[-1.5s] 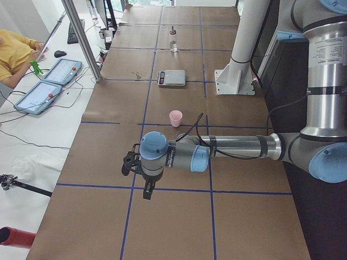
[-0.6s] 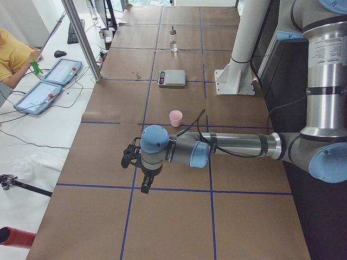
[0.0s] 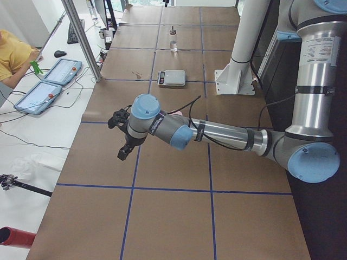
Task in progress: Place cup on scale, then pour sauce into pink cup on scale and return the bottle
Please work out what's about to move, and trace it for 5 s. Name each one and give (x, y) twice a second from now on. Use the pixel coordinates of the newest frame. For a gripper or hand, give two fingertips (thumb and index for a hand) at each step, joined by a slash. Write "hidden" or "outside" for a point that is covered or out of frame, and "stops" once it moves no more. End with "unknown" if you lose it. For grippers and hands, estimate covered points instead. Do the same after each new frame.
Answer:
pink cup: (176, 118) hidden hidden hidden hidden (176, 118) (174, 115) (173, 113) (170, 102) (166, 78) (166, 71)
robot's left gripper: (123, 156)/(136, 142) (122, 142)/(136, 129) (144, 123)/(154, 110) (167, 120)/(172, 108) (171, 124)/(173, 116) (172, 125)/(174, 118) (173, 122)/(174, 120) (172, 117)/(172, 116) (165, 101)/(165, 101) (163, 77)/(163, 77) (168, 70)/(168, 70)

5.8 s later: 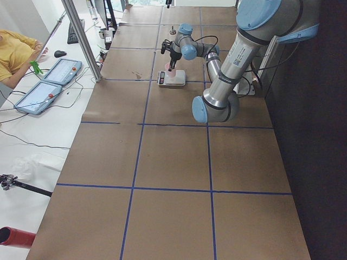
robot's left gripper: (170, 71)/(170, 71) (171, 71)/(171, 71) (172, 71)/(172, 71) (172, 72)/(172, 70) (172, 72)/(174, 65) (166, 74)/(169, 64) (148, 88)/(154, 80) (130, 132)/(138, 120) (131, 174)/(139, 158) (146, 187)/(155, 169) (151, 190)/(159, 171)
robot's right gripper: (169, 10)/(168, 7) (169, 10)/(168, 7) (169, 10)/(168, 7) (169, 10)/(167, 7) (169, 10)/(167, 7) (168, 10)/(167, 7) (167, 9)/(167, 7) (168, 10)/(168, 9) (172, 15)/(172, 14) (182, 20)/(182, 18) (184, 30)/(185, 26)

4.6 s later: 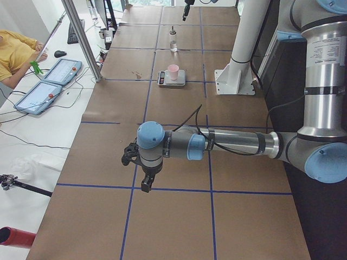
clear glass sauce bottle: (173, 41) (173, 41) (173, 41) (173, 41) (173, 41) (173, 41) (173, 40) (173, 40) (170, 37) (168, 34) (165, 30)
hand on the right: (42, 49)/(47, 50) (42, 49)/(47, 50) (42, 49)/(47, 50) (42, 49)/(47, 50) (31, 44)/(33, 43) (20, 39)/(17, 37) (12, 34)/(8, 31) (5, 30)/(2, 26) stops
robot's right gripper: (184, 22)/(184, 19) (184, 33)/(184, 29) (179, 43)/(179, 38) (177, 45)/(177, 40) (176, 45)/(177, 40) (175, 45)/(176, 39) (175, 45)/(175, 39) (173, 44)/(174, 39) (171, 41)/(171, 37) (166, 34)/(166, 29) (165, 33)/(163, 27)

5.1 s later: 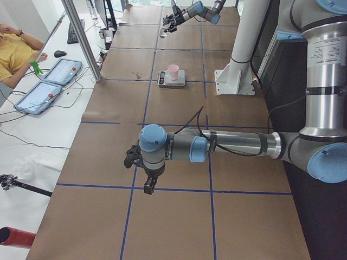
clear glass sauce bottle: (164, 30) (166, 35) (168, 41) (169, 44) (168, 45) (165, 48) (164, 48) (162, 47) stops
hand on the right: (2, 31)/(0, 27) (2, 31)/(0, 27) (2, 31)/(0, 27) (2, 30)/(0, 26) (11, 34)/(10, 31) (37, 48)/(40, 48) (38, 49)/(42, 50) stops
robot's right gripper: (165, 33)/(163, 27) (163, 40)/(162, 33) (166, 49)/(164, 41) (169, 50)/(167, 41) (168, 50)/(165, 42) (165, 53)/(163, 45) (164, 54)/(162, 47) (162, 52)/(160, 45) stops

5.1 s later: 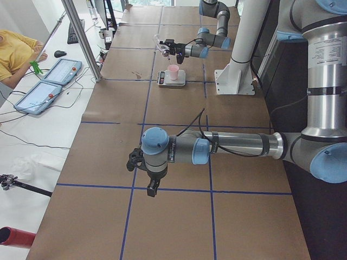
clear glass sauce bottle: (161, 46) (161, 46) (161, 46) (161, 46) (161, 46) (163, 46) (165, 47) (167, 48) (169, 49) (170, 48) (171, 45)
robot's right gripper: (161, 50)/(160, 44) (161, 49)/(159, 44) (161, 49)/(160, 44) (161, 49)/(160, 44) (161, 49)/(159, 44) (162, 48)/(160, 42) (164, 51)/(162, 42) (167, 54)/(165, 46) (169, 54)/(167, 48) (171, 49)/(170, 43) (170, 45)/(170, 41)

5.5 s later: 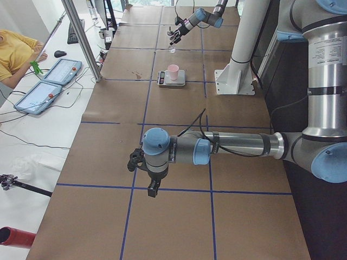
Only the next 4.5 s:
hand on the right: (39, 50)/(43, 50) (39, 50)/(43, 50) (39, 50)/(43, 50) (39, 50)/(43, 50) (39, 50)/(44, 50) (44, 49)/(49, 49) (48, 49)/(54, 47) stops
robot's right gripper: (171, 46)/(171, 41) (171, 46)/(171, 42) (171, 46)/(171, 42) (171, 46)/(172, 41) (172, 47)/(172, 40) (173, 47)/(173, 40) (178, 47)/(178, 41) (183, 45)/(182, 39) (178, 37)/(177, 30) (171, 19)/(170, 14)

